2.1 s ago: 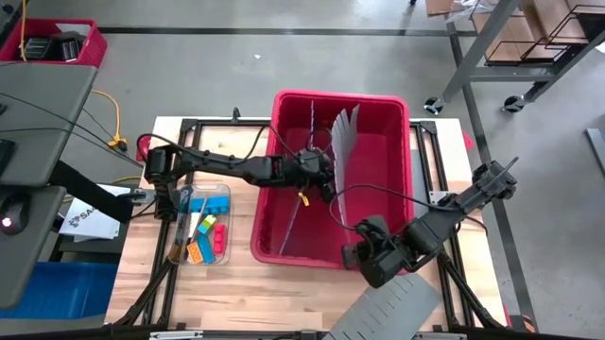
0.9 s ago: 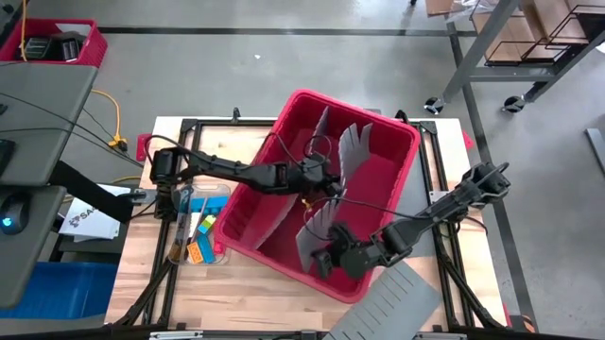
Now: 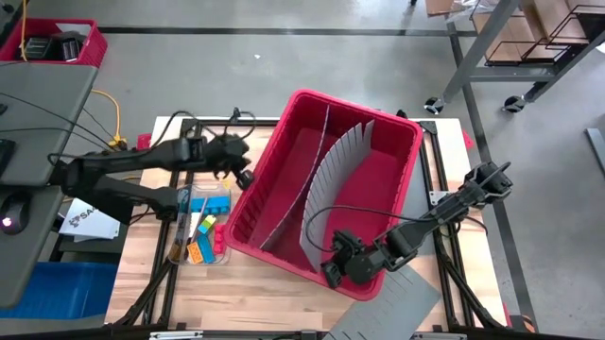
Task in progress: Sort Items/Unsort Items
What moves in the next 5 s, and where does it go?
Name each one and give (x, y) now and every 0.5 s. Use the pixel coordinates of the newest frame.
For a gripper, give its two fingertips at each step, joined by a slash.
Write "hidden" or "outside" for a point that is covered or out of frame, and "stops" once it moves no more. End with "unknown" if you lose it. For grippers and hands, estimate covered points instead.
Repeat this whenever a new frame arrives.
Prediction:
large red plastic bin: (325, 193) (325, 193) (325, 193) (327, 195) (332, 195) (346, 195) (354, 196) (355, 196) (355, 196) stops
gray slotted divider: (333, 192) (333, 192) (333, 192) (333, 193) (337, 194) (349, 196) (355, 198) (355, 198) (355, 199) stops
thin gray divider: (305, 185) (305, 185) (305, 185) (307, 188) (311, 189) (321, 191) (328, 192) (329, 193) stops
robot's left gripper: (251, 161)/(251, 161) (242, 176)/(242, 176) (233, 205)/(233, 205) (231, 224)/(231, 224) (247, 231)/(247, 231) (268, 229)/(268, 229) (281, 217)/(281, 217) (272, 200)/(272, 200) (269, 202)/(269, 202) (265, 206)/(265, 206) (264, 206)/(264, 206)
robot's right gripper: (320, 266)/(320, 266) (320, 267)/(320, 267) (319, 266)/(319, 266) (320, 267)/(320, 267) (328, 269)/(328, 269) (350, 223)/(350, 223) (351, 156)/(353, 154) (343, 152)/(346, 138) (353, 159)/(348, 146) (355, 161)/(349, 149) (363, 160)/(363, 159)

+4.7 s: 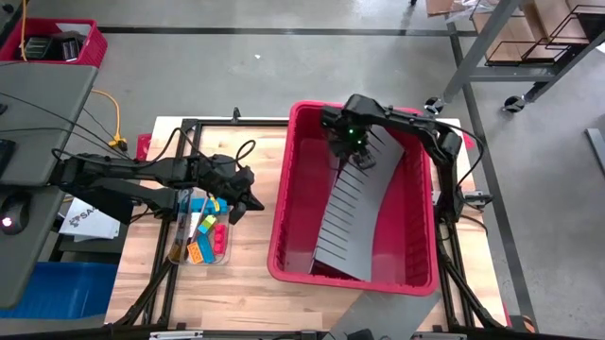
gray slotted divider: (354, 199) (356, 206) (357, 207) (356, 197) (354, 188) (353, 180) (353, 179) (357, 175) (371, 173) (376, 177) (376, 185)
robot's left gripper: (264, 209)/(264, 209) (262, 197)/(262, 197) (252, 157)/(252, 157) (272, 160)/(272, 160) (315, 170)/(314, 181) (337, 187)/(342, 201) (339, 193)/(346, 206) (335, 222)/(341, 232) (341, 215)/(344, 221) (339, 211)/(339, 211) (327, 188)/(327, 188)
robot's right gripper: (360, 163)/(354, 152) (362, 160)/(362, 160) (374, 157)/(374, 157) (381, 154)/(381, 154) (388, 128)/(388, 128) (389, 126)/(389, 126) (389, 126)/(389, 126) (392, 120)/(392, 120) (393, 115)/(393, 115) (396, 106)/(396, 106) (423, 101)/(429, 99)

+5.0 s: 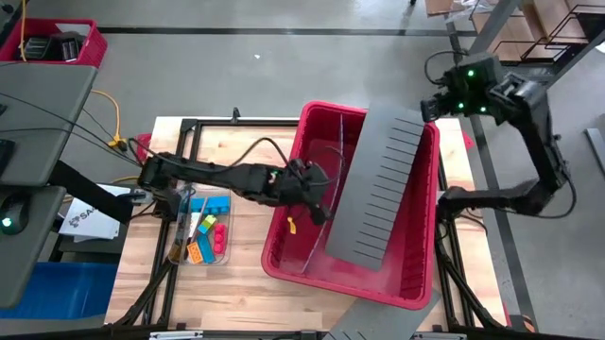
large red plastic bin: (356, 203) (356, 203) (356, 203) (354, 201) (348, 210) (347, 212) (346, 213) (346, 215) stops
gray slotted divider: (376, 185) (376, 185) (376, 185) (372, 182) (362, 189) (359, 190) (355, 191) (357, 192) (362, 192) (367, 192) (366, 178)
thin gray divider: (333, 197) (333, 197) (333, 197) (332, 197) (323, 209) (322, 211) (322, 213) (322, 216) stops
robot's left gripper: (327, 188)/(327, 188) (315, 185)/(315, 185) (318, 186)/(318, 186) (318, 187)/(318, 187) (309, 174)/(309, 174) (327, 158)/(327, 158) (319, 155)/(319, 155) (319, 155)/(319, 155) (318, 153)/(318, 153) (315, 139)/(315, 139) (313, 185)/(313, 194)
robot's right gripper: (423, 101)/(429, 99) (414, 115)/(427, 116) (423, 109)/(436, 115) (405, 113)/(417, 120) (392, 116)/(402, 120) (385, 117)/(395, 120) (372, 115)/(382, 116) (358, 124)/(366, 124) (350, 139)/(353, 138) (369, 133)/(369, 133) (381, 99)/(381, 99)

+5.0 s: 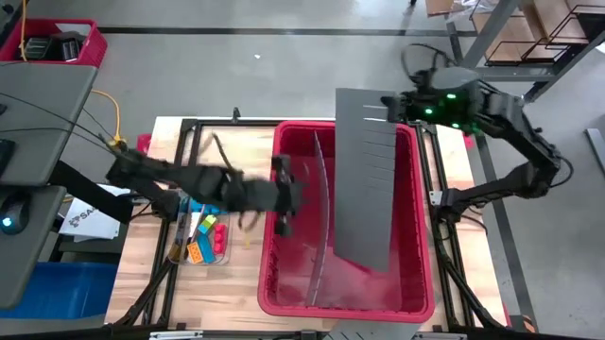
large red plastic bin: (345, 219) (345, 219) (345, 219) (337, 221) (330, 218) stops
gray slotted divider: (366, 178) (361, 207) (359, 197) (365, 165) (365, 187) (341, 218) (349, 217) (356, 214) (362, 205) stops
thin gray divider: (322, 219) (323, 219) (324, 219) (309, 216) (301, 210) stops
robot's left gripper: (313, 185)/(313, 194) (360, 221)/(357, 239) (366, 244)/(362, 260) (321, 246)/(321, 263) (323, 201)/(327, 218) (330, 187)/(333, 204) (319, 190)/(320, 207) (309, 152)/(314, 169) (315, 159)/(320, 176) (322, 162)/(326, 179) (335, 158)/(338, 170)
robot's right gripper: (381, 99)/(381, 99) (374, 120)/(374, 120) (371, 112)/(371, 112) (393, 94)/(393, 94) (401, 125)/(401, 125) (372, 154)/(372, 154) (365, 158)/(365, 158) (400, 153)/(400, 153) stops

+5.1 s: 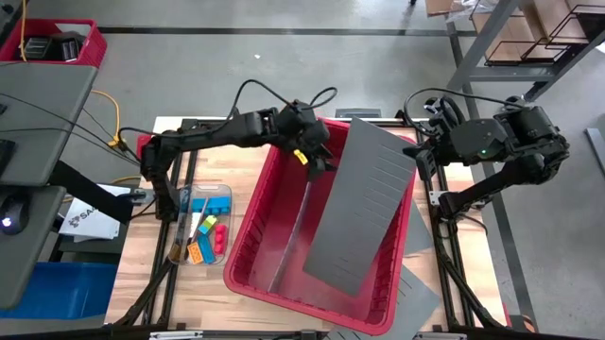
large red plastic bin: (327, 221) (327, 221) (337, 224) (342, 226) stops
gray slotted divider: (362, 205) (360, 207) (370, 216) (372, 216) (370, 203) (361, 176) (353, 172) (350, 193) (347, 214) (346, 223) (345, 230)
thin gray divider: (300, 212) (300, 212) (308, 220) (312, 224) stops
robot's left gripper: (333, 158)/(336, 169) (345, 186)/(345, 194) (334, 221)/(334, 222) (341, 216)/(341, 216) (332, 200)/(332, 200) (321, 178)/(321, 178) (316, 162)/(316, 162) (325, 157)/(325, 157) (334, 153)/(334, 154) (332, 147)/(336, 154) (320, 157)/(324, 164)
robot's right gripper: (403, 152)/(403, 152) (400, 152)/(400, 152) (391, 144)/(391, 144) (386, 131)/(386, 131) (387, 139)/(392, 133) (385, 127)/(393, 121) (396, 189)/(403, 183) (391, 244)/(398, 240) (385, 237)/(392, 233) (389, 229)/(398, 227) (371, 184)/(382, 183)

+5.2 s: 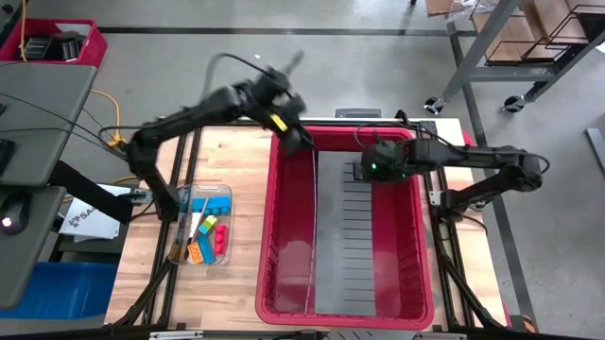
large red plastic bin: (344, 227) (350, 226) (356, 225) (361, 224) (360, 223) (355, 218) (359, 218) (359, 218) (358, 218) (353, 216) (347, 213)
gray slotted divider: (344, 232) (349, 232) (354, 232) (358, 231) (357, 230) (354, 225) (357, 225) (357, 225) (357, 224) (353, 222) (350, 219)
thin gray divider: (313, 226) (320, 222) (327, 218) (333, 215) (332, 215) (328, 211) (332, 209) (332, 209) (331, 208) (326, 205) (320, 201)
robot's left gripper: (313, 140)/(315, 148) (271, 124)/(275, 132) (273, 137)/(277, 145) (277, 138)/(281, 145) (276, 161)/(280, 170) (280, 173)/(283, 182) (270, 191)/(275, 198) (261, 140)/(267, 146) (302, 169)/(302, 169) (307, 184)/(307, 184) (294, 178)/(294, 178)
robot's right gripper: (362, 177)/(372, 178) (368, 170)/(378, 173) (394, 168)/(402, 176) (411, 174)/(419, 182) (393, 180)/(400, 187) (376, 170)/(386, 174) (392, 171)/(402, 176) (388, 164)/(399, 167) (389, 150)/(392, 149) (396, 215)/(396, 215) (440, 279)/(440, 279)

